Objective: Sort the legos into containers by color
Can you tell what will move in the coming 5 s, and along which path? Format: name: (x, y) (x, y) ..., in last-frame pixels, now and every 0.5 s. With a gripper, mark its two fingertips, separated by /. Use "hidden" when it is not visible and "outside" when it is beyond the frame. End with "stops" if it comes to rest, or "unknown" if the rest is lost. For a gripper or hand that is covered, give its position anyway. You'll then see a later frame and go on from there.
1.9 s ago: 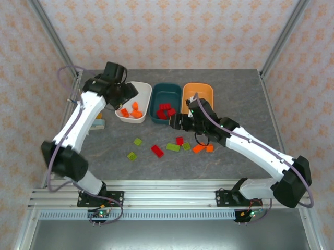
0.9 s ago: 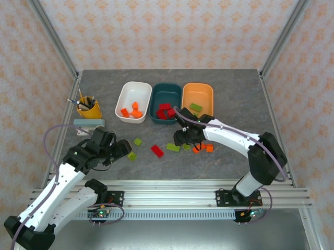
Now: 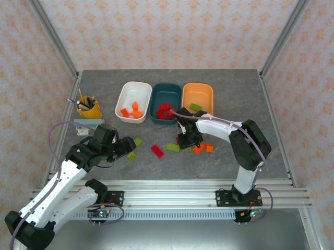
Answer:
small green lego brick: (187, 146) (187, 146) hidden (204, 116) hidden hidden (205, 116) stops
robot's left gripper: (121, 152)/(133, 145) (122, 151)/(134, 145) (131, 140)/(143, 134) (146, 124)/(158, 118) (145, 126)/(158, 121) (150, 146)/(163, 141) (172, 144)/(184, 141) (194, 145)/(203, 150) (193, 147)/(202, 154) (195, 148)/(199, 152) (176, 115)/(182, 116)
robot's right gripper: (183, 147)/(191, 145) (184, 146)/(189, 145) (195, 117)/(200, 117) (201, 112)/(205, 112) (196, 103)/(207, 103) (183, 134)/(194, 132) (198, 137)/(209, 138) (231, 132)/(242, 137) (238, 136)/(247, 143) (235, 137)/(245, 143) (213, 127)/(224, 131)

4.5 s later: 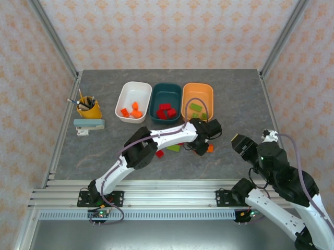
long orange lego brick: (199, 148) hidden hidden hidden (129, 105) hidden (128, 104) stops
robot's left gripper: (195, 148)/(199, 152) (176, 114)/(181, 115) (132, 98)/(137, 96) (126, 103)/(131, 102) (123, 104)/(133, 102) (116, 118)/(128, 113) (98, 158)/(108, 147) (97, 162)/(107, 151) (98, 162)/(108, 152) (113, 141)/(124, 134) (144, 128)/(156, 123)
robot's right gripper: (235, 137)/(245, 143) (213, 127)/(223, 131) (182, 118)/(193, 122) (174, 112)/(185, 115) (176, 115)/(187, 118) (157, 137)/(168, 133) (137, 144)/(148, 138) (136, 146)/(145, 140) (138, 142)/(142, 139) (163, 112)/(168, 110) (199, 100)/(204, 100)

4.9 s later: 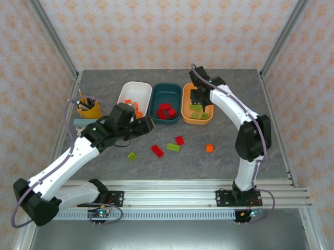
robot's left gripper: (138, 129)/(151, 124) (151, 121)/(164, 117) (161, 124)/(174, 120) (189, 136)/(202, 136) (201, 147)/(214, 148) (203, 150)/(212, 151) (202, 146)/(207, 147) (163, 107)/(168, 106) (135, 98)/(140, 96) (139, 102)/(144, 99) (136, 101)/(145, 96)
robot's right gripper: (197, 101)/(202, 101) (195, 97)/(200, 98) (196, 92)/(206, 95) (222, 116)/(233, 122) (233, 146)/(244, 155) (235, 150)/(248, 162) (230, 148)/(242, 159) (207, 128)/(218, 135) (173, 108)/(187, 110) (167, 105)/(181, 107) (168, 109)/(182, 110)

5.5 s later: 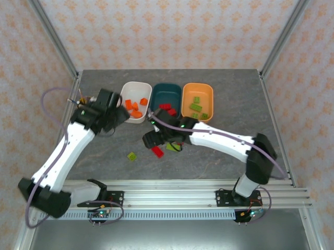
small green lego brick: (132, 156) hidden hidden hidden hidden hidden hidden (187, 99) stops
long red lego brick: (157, 152) (157, 152) (157, 152) (157, 152) (157, 152) (157, 152) (157, 152) (157, 152) (157, 152) (157, 151) (158, 143)
robot's left gripper: (112, 122)/(124, 114) (89, 165)/(100, 154) (87, 169)/(98, 158) (102, 160)/(113, 150) (133, 137)/(144, 131) (159, 122)/(171, 117) (176, 107)/(190, 105) (158, 130)/(171, 126) (152, 150)/(165, 142) (153, 154)/(162, 148) (155, 152)/(160, 149)
robot's right gripper: (147, 140)/(161, 134) (130, 160)/(142, 151) (129, 160)/(137, 154) (136, 151)/(141, 149) (185, 105)/(190, 106) (188, 97)/(192, 98) (186, 97)/(194, 101) (191, 95)/(201, 99) (181, 144)/(192, 143) stops

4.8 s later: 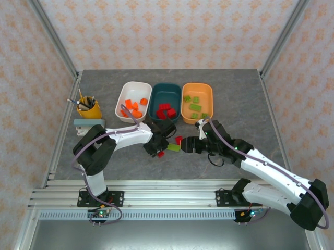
long red lego brick: (158, 151) (158, 131) (168, 101) (174, 101) stops
robot's left gripper: (155, 153)/(161, 150) (156, 132)/(161, 130) (163, 98)/(169, 96) (169, 99)/(176, 97) (160, 99)/(171, 94) (139, 131)/(151, 125) (120, 146)/(132, 138) (118, 145)/(129, 138) (118, 146)/(129, 139) (119, 145)/(131, 138) (137, 131)/(149, 126)
robot's right gripper: (182, 143)/(193, 143) (181, 135)/(193, 135) (181, 108)/(195, 113) (184, 102)/(198, 110) (187, 110)/(202, 115) (188, 125)/(205, 127) (169, 142)/(187, 145) (167, 145)/(182, 149) (167, 146)/(179, 150) (166, 142)/(177, 145) (188, 105)/(197, 111)

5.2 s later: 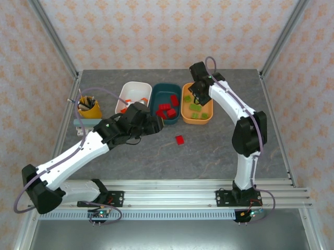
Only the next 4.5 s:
small red lego brick: (180, 140) (180, 140) (180, 140) (180, 140) (180, 140) (179, 140) (177, 136) hidden (163, 100) (163, 100)
robot's left gripper: (146, 125)/(160, 122) (167, 103)/(181, 102) (168, 105)/(182, 105) (167, 122)/(181, 119) (173, 138)/(185, 135) (175, 142)/(182, 140) (174, 130)/(180, 129) (159, 94)/(164, 92) (158, 99)/(167, 97) (145, 86)/(163, 79)
robot's right gripper: (195, 92)/(202, 100) (201, 86)/(204, 96) (199, 83)/(203, 96) (204, 80)/(213, 94) (213, 133)/(225, 141) (213, 138)/(225, 146) (210, 130)/(220, 137) (195, 102)/(206, 107) (193, 98)/(204, 103) (202, 95)/(220, 102)

